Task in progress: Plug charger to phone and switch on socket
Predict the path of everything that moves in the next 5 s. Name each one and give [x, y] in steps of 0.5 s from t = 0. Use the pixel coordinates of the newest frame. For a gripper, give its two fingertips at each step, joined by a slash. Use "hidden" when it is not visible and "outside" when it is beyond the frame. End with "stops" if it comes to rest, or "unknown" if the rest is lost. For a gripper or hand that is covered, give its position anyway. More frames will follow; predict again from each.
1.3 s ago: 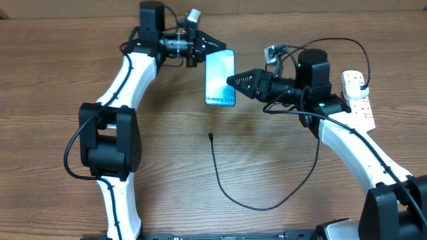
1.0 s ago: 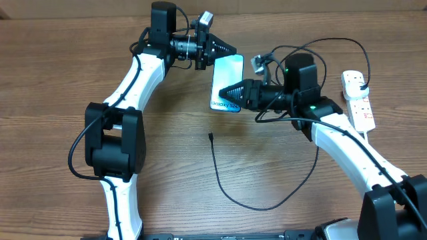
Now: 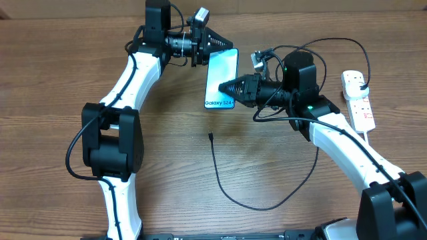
blue Galaxy smartphone: [222, 79] [222, 74] [222, 70] [222, 67] [223, 65] [207, 54] [186, 42] stops
black charger cable plug: [211, 137] [211, 137] [211, 137] [211, 137] [211, 137] [211, 137] [211, 137] [211, 137] hidden hidden [212, 127]
robot's left gripper: [231, 51]/[232, 45] [229, 51]/[231, 42] [230, 48]/[231, 40] [237, 50]/[238, 47] [239, 48]/[239, 48] [212, 30]/[212, 30] [188, 23]/[188, 23] stops
robot's right gripper: [221, 87]/[222, 88] [221, 83]/[221, 84] [222, 80]/[222, 80] [222, 77]/[223, 77] [222, 75]/[224, 77] [221, 78]/[230, 86] [224, 113]/[240, 119] [207, 132]/[222, 132] [204, 143]/[217, 144] [203, 145]/[213, 145] [207, 140]/[207, 140]

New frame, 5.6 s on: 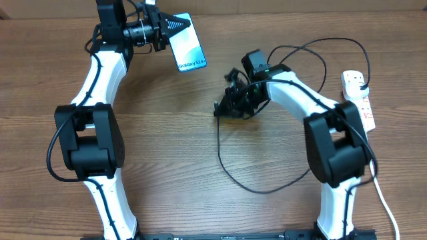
blue Galaxy smartphone: [187, 43] [196, 46] [197, 45] [197, 46] [199, 46] [202, 47] [205, 47] stops
black charger cable plug: [216, 107] [211, 87] [211, 84] [212, 81] stops
robot's left gripper: [189, 24]/[189, 24] [199, 27]/[199, 26] [200, 27]/[200, 27] [201, 27]/[201, 27] [202, 28]/[202, 27] [209, 29]/[209, 29] stops
robot's right gripper: [216, 113]/[216, 113] [212, 96]/[212, 96] [212, 95]/[212, 95] stops

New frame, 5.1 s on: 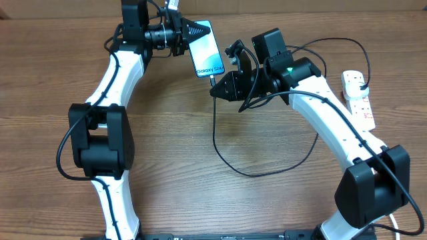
blue Galaxy smartphone: [206, 49] [206, 49] [205, 50] [205, 50] [205, 51] [204, 49] [204, 49] [205, 51] [207, 57] [202, 72] [194, 85]
black charger cable plug: [212, 81] [212, 81] [212, 82] [213, 82] [213, 83] [211, 80] [211, 80] [211, 83] [212, 90] [207, 103] [200, 114]
robot's left gripper: [209, 31]/[209, 31] [209, 31]/[209, 31] [209, 33]/[209, 33] [208, 33]/[209, 33] [208, 33]/[209, 32] [208, 32]/[208, 32] [208, 32]/[208, 32] [207, 31]/[207, 31] [214, 36]/[214, 36] [203, 59]/[203, 59] [196, 76]/[197, 75]
robot's right gripper: [214, 92]/[214, 92] [214, 92]/[214, 92] [215, 93]/[215, 93] [215, 93]/[215, 93] [216, 92]/[216, 92] [213, 88]/[213, 88] [214, 87]/[214, 87] [213, 85]/[213, 85] [216, 80]/[228, 82] [222, 83]/[238, 85] [223, 84]/[240, 86]

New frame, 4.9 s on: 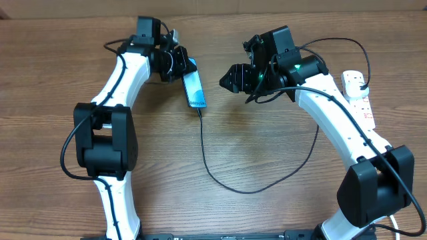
blue Galaxy smartphone: [193, 83] [195, 94] [195, 93] [195, 93] [196, 95] [196, 96] [195, 97] [195, 98] [197, 98] stops
black charger cable plug: [199, 112] [202, 122] [201, 121] [202, 120] [203, 121] [202, 122] stops
robot's left gripper: [195, 70]/[195, 70] [197, 80]/[197, 80] [194, 76]/[194, 76] [196, 82]/[196, 82] [193, 84]/[198, 81] [190, 86]/[197, 82] [187, 87]/[194, 83] [184, 89]/[192, 84] [183, 89]/[193, 83] [182, 88]/[193, 82] [175, 59]/[189, 53]
robot's right gripper: [223, 83]/[239, 86] [224, 85]/[240, 87] [224, 85]/[240, 87] [224, 86]/[241, 88] [225, 85]/[242, 88] [225, 86]/[242, 89] [226, 88]/[243, 90] [226, 88]/[243, 90] [226, 88]/[244, 90] [227, 90]/[244, 91] [262, 78]/[278, 82]

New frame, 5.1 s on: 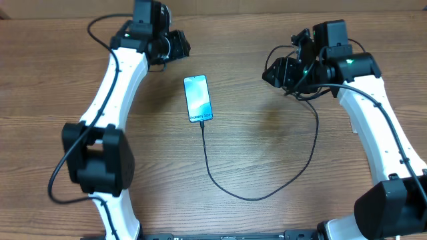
robot's left gripper: [174, 51]/[188, 46] [171, 41]/[202, 36] stops
robot's right gripper: [266, 77]/[283, 81] [310, 73]/[326, 81] [377, 77]/[394, 93] [388, 92]/[391, 94] [378, 103]/[378, 103] [376, 104]/[376, 104] [371, 103]/[371, 103] [367, 99]/[367, 99] [365, 100]/[365, 100] [364, 101]/[364, 101] [360, 102]/[360, 102]

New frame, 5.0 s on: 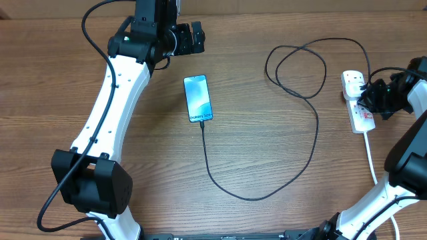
robot's right gripper: [360, 102]/[360, 102] [372, 98]/[372, 98] [370, 98]/[370, 98] [367, 97]/[367, 97] [366, 97]/[366, 97] [365, 99]/[365, 99] [364, 99]/[364, 99] [365, 100]/[365, 100] [363, 102]/[363, 102] [375, 110]/[375, 110] [368, 81]/[369, 83]

